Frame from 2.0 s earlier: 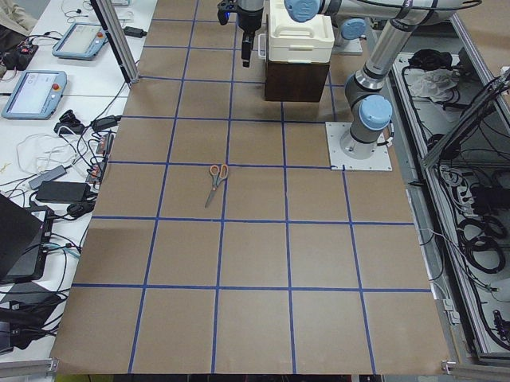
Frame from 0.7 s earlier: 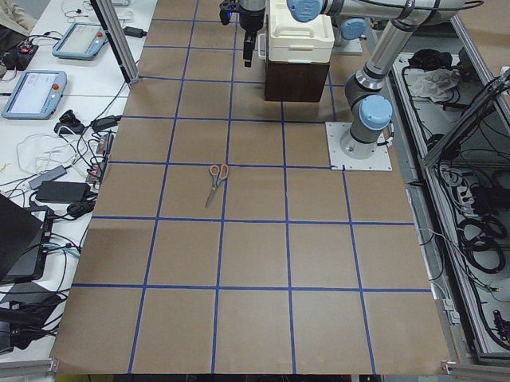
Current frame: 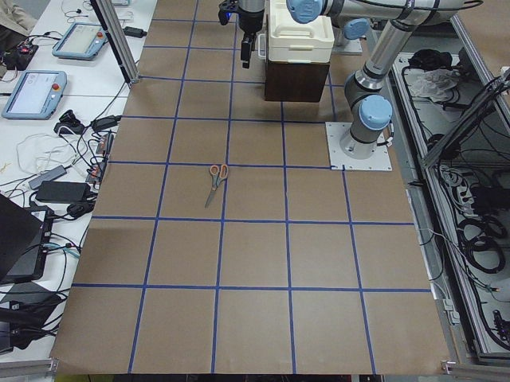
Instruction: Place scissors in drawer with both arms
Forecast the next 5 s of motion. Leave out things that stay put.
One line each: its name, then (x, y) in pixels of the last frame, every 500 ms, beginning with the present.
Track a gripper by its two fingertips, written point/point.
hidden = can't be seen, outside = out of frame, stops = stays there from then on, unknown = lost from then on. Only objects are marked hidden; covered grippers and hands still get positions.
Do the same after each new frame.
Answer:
robot's left gripper: (246, 68)/(251, 52) (242, 81)/(253, 66) (236, 106)/(253, 92) (224, 122)/(247, 114) (212, 142)/(237, 140) (210, 154)/(233, 155) (205, 167)/(227, 170) (204, 174)/(226, 177) (204, 176)/(225, 180) stops
robot's right gripper: (253, 6)/outside (253, 17)/(236, 14) (251, 25)/(233, 27) (252, 36)/(235, 39) (254, 39)/(237, 44) (258, 40)/(241, 46) (260, 45)/(244, 51) (262, 47)/(247, 53) (261, 46)/(246, 53) stops

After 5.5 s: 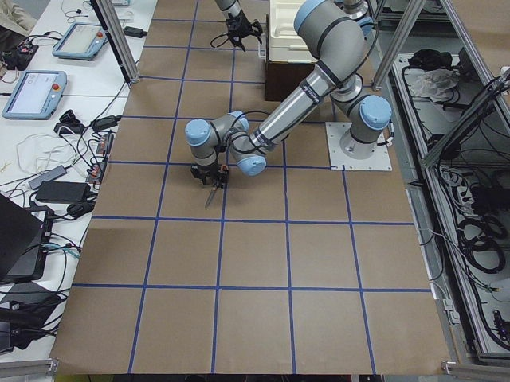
orange-handled scissors: (216, 182) (216, 182) (214, 182) (212, 180) (211, 177) (209, 172) (208, 157) (206, 144) (203, 131) (205, 121) (210, 110)
wooden drawer with white handle: (284, 53) (284, 53) (283, 53) (277, 53) (271, 53) (266, 53) (262, 53) (257, 53) (252, 53) (249, 53) (247, 53)
robot's left gripper: (206, 183)/(223, 186) (209, 184)/(220, 186) (211, 184)/(218, 186) (212, 187)/(218, 189) (209, 186)/(216, 187) (206, 177)/(213, 179) (205, 159)/(212, 161) (203, 142)/(210, 144) (201, 132)/(208, 134) (204, 121)/(211, 123) (207, 114)/(214, 115)
robot's right gripper: (262, 44)/(248, 51) (263, 47)/(248, 54) (262, 49)/(247, 55) (256, 51)/(246, 55) (249, 52)/(239, 56) (244, 53)/(233, 56) (240, 53)/(229, 56) (234, 53)/(223, 56) (229, 54)/(218, 57) (224, 55)/(213, 58) (224, 54)/(211, 57)

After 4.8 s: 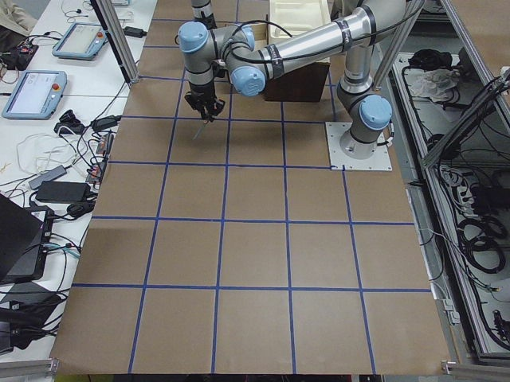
orange-handled scissors: (206, 116) (213, 103) (219, 89) (224, 73) (230, 57) (235, 45) (239, 41) (242, 42) (245, 43) (247, 46) (249, 50)
robot's left gripper: (205, 119)/(212, 121) (210, 106)/(217, 108) (217, 95)/(224, 97) (221, 80)/(229, 81) (228, 59)/(235, 60) (233, 49)/(239, 49) (238, 44)/(244, 44) (240, 45)/(247, 45) (243, 48)/(249, 48) (245, 51)/(251, 50) (248, 54)/(254, 54)
robot's right gripper: (223, 55)/(212, 58) (226, 49)/(208, 53) (225, 37)/(206, 40) (230, 6)/(211, 5) outside outside outside stops

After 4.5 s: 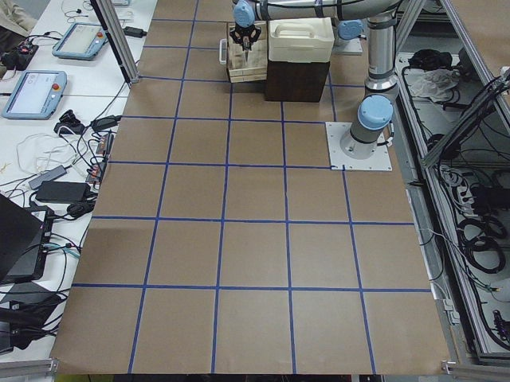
robot's left gripper: (244, 51)/(250, 50) (248, 54)/(254, 54) (247, 54)/(255, 53) (239, 48)/(258, 47) (227, 45)/(247, 44) (215, 53)/(236, 49) (209, 66)/(230, 59) (213, 67)/(231, 57) (227, 64)/(236, 48) (239, 63)/(242, 48) (241, 62)/(244, 46)

